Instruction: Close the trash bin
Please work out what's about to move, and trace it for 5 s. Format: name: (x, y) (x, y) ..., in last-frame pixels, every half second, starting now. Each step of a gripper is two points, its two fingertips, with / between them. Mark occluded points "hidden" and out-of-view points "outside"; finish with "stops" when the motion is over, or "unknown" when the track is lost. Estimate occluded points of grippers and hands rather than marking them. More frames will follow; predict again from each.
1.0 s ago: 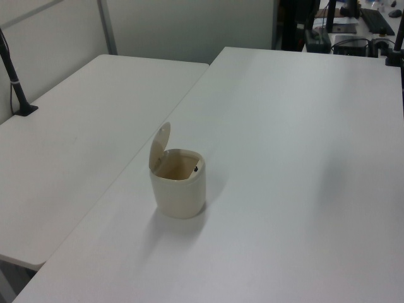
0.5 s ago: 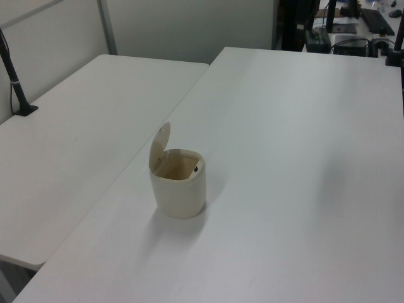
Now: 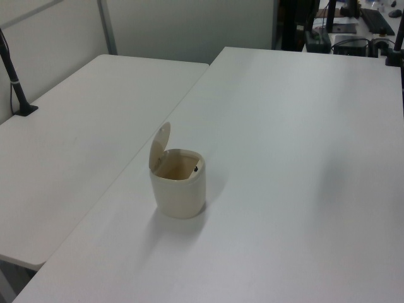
gripper: (307, 31)/(299, 39) (297, 44)/(293, 54) (260, 69)/(258, 70) (206, 99)/(206, 100) (171, 103)/(171, 102) (161, 116)/(161, 116) (160, 125)/(160, 125) (162, 132)/(162, 132) (172, 146)/(171, 146) (181, 158)/(181, 158) (184, 163)/(184, 163)

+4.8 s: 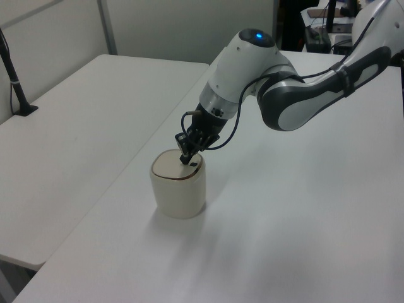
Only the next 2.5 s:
gripper: (183, 161)/(183, 162) (185, 165)/(185, 165) (188, 160)/(188, 160) (214, 112)/(214, 112) (265, 75)/(259, 78) (320, 39)/(309, 50)

